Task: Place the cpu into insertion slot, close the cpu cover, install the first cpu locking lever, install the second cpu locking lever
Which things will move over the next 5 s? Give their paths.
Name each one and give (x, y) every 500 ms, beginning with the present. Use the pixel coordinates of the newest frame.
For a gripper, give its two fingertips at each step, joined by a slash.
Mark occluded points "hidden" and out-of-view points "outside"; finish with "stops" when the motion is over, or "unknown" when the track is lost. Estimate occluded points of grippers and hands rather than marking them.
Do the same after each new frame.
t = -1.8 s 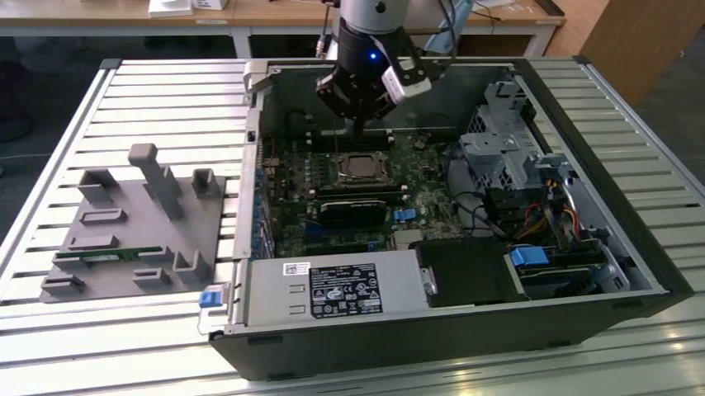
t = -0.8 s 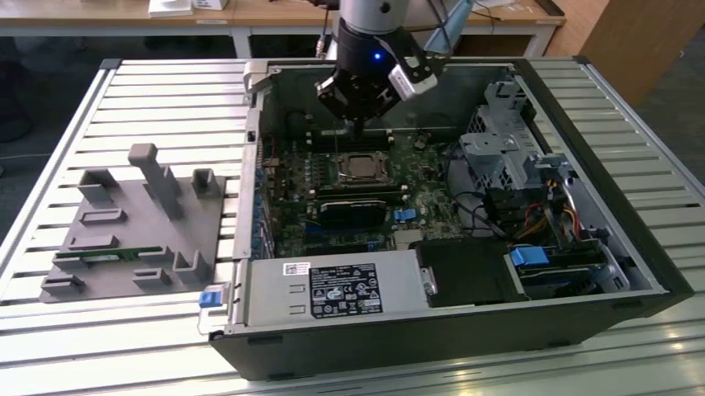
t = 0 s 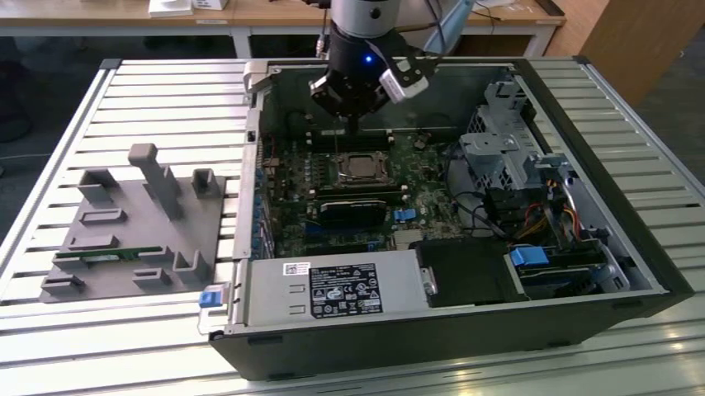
gripper: (350, 139)/(349, 139) (348, 141)/(348, 141) (348, 141)/(348, 141) (348, 141)/(347, 141) (346, 141)/(345, 142) (342, 142)/(341, 142) (339, 143)/(339, 143) (336, 143)/(335, 143) stops

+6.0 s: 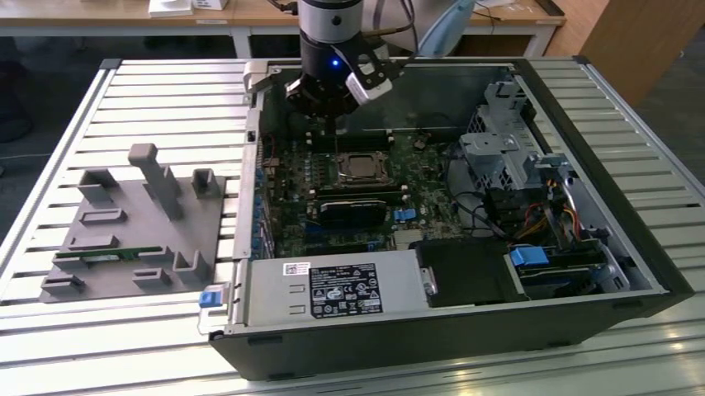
metal CPU locking lever: (336, 142) (341, 143) (346, 144) (351, 146) stops
gripper: (330, 138)/(329, 138) (332, 139)/(332, 139) (336, 138)/(336, 139) (338, 139)/(337, 139) (338, 139)/(337, 139) (338, 139)/(338, 139) (339, 138)/(338, 138) (342, 139)/(341, 139) (346, 140)/(345, 140) stops

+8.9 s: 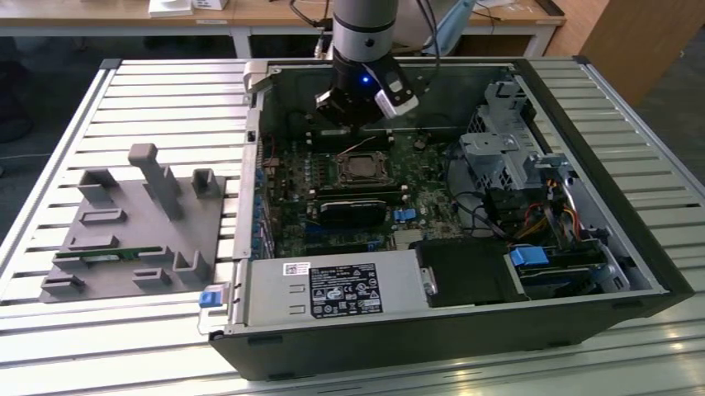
gripper: (353, 145)/(353, 145) (355, 146)/(354, 146) (356, 145)/(355, 145) (357, 146)/(357, 146) (360, 146)/(359, 146) (363, 146)/(362, 146) (365, 147)/(365, 147) (367, 148)/(366, 148) stops

